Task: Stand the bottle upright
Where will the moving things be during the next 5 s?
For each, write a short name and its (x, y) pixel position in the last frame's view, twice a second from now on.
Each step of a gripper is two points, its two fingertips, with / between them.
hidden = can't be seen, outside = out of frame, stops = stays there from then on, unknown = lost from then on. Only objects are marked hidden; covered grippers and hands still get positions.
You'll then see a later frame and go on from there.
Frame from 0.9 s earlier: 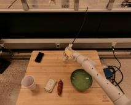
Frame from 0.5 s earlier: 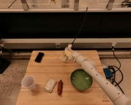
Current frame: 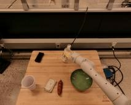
clear plastic bottle with white cap: (66, 54) (65, 54) (65, 54) (64, 55) (64, 55) (64, 56) (64, 56) (63, 56) (64, 56) stops
robot's right gripper: (67, 52)/(66, 53) (66, 53)/(65, 53) (65, 53)/(64, 53) (65, 53)/(64, 54) (65, 54)/(64, 54) (64, 54)/(64, 55) (65, 53)/(62, 55) (67, 51)/(59, 58) (67, 51)/(58, 58) (67, 52)/(58, 58) (68, 51)/(59, 58)

